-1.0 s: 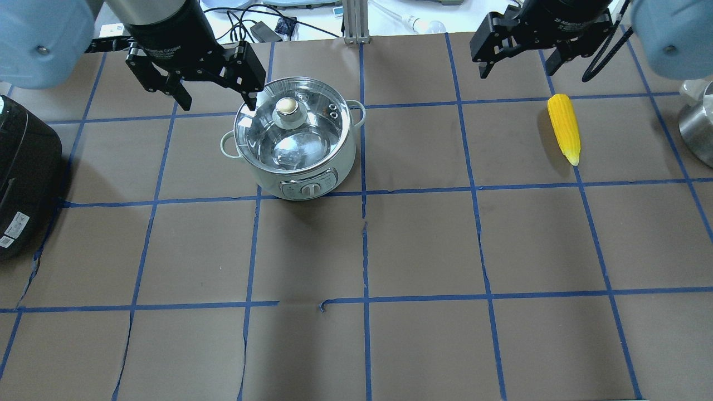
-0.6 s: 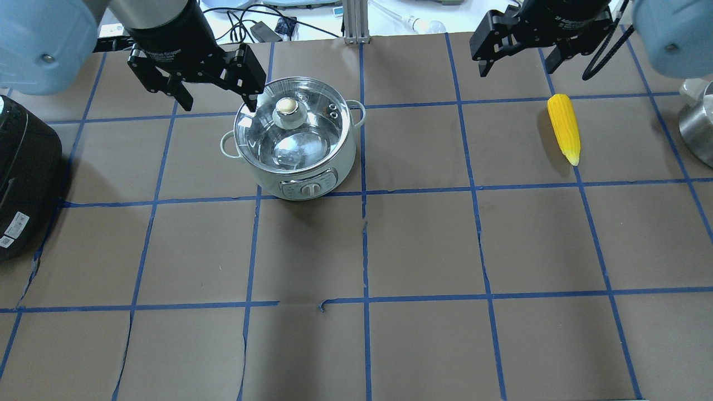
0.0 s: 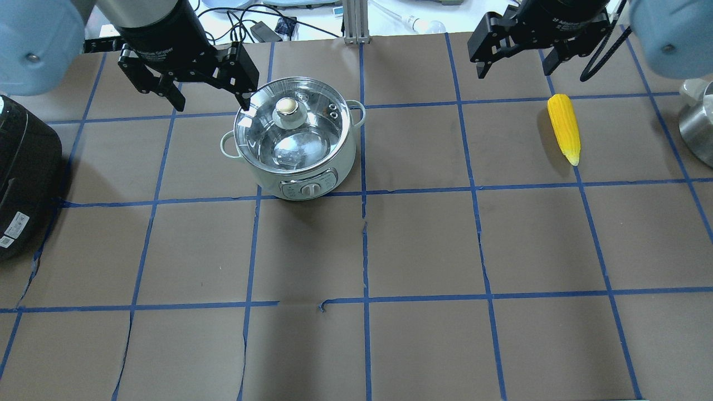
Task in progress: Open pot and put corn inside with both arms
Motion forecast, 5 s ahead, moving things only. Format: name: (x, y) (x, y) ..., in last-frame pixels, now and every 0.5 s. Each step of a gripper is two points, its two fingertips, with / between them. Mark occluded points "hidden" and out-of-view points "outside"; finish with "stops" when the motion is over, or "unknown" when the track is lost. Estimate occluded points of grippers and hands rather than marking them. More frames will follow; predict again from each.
glass pot lid: (293, 125) (293, 125) (293, 125) (293, 125) (293, 125) (293, 125) (291, 118) (253, 99) (174, 125) (153, 164) (155, 179)
yellow corn cob: (565, 128) (565, 128) (565, 128) (565, 128) (565, 128) (565, 128) (565, 128) (565, 128) (565, 128) (560, 111) (481, 93)
robot's left gripper: (186, 107)/(246, 106) (183, 108)/(243, 106) (192, 105)/(248, 102) (226, 104)/(274, 100) (257, 110)/(301, 107) (266, 112)/(307, 109) (277, 109)/(300, 107) (239, 83)/(263, 81) (160, 109)/(182, 110) (136, 152)/(155, 154) (144, 177)/(163, 180)
robot's right gripper: (481, 73)/(542, 71) (479, 75)/(538, 73) (479, 75)/(538, 74) (499, 59)/(556, 60) (543, 65)/(582, 66) (555, 79)/(589, 78) (552, 99)/(581, 98) (549, 117)/(578, 115) (556, 124)/(574, 122) (555, 106)/(569, 104) (483, 72)/(497, 70)

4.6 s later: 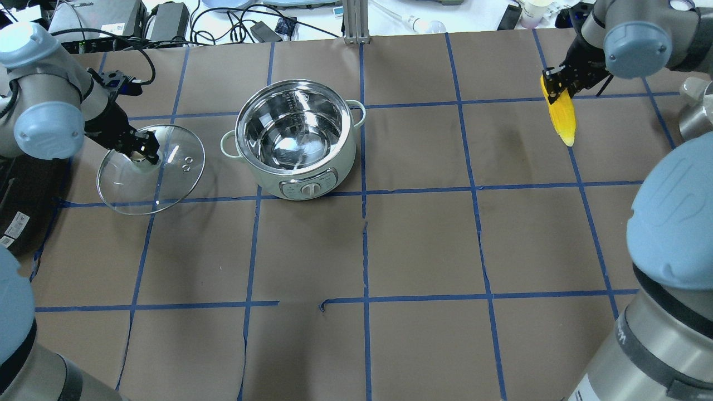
glass pot lid: (150, 169) (156, 181) (160, 189) stops
yellow corn cob: (559, 108) (468, 91) (382, 87) (310, 120) (283, 135) (289, 135) (294, 136) (301, 137) stops
robot's left gripper: (136, 157)/(156, 159) (145, 178)/(164, 181) (128, 164)/(164, 169) (114, 131)/(154, 138) (114, 104)/(165, 107) (139, 105)/(195, 105) (143, 108)/(200, 107) (143, 109)/(200, 108) (149, 111)/(205, 109) (164, 111)/(222, 110) (163, 112)/(221, 111)
robot's right gripper: (551, 101)/(564, 99) (465, 68)/(479, 66) (345, 71)/(360, 72) (278, 103)/(293, 104) (278, 121)/(292, 121) (286, 119)/(299, 118) (284, 123)/(304, 122) (288, 97)/(325, 100) (344, 68)/(386, 72) (447, 58)/(494, 57) (485, 91)/(544, 87)

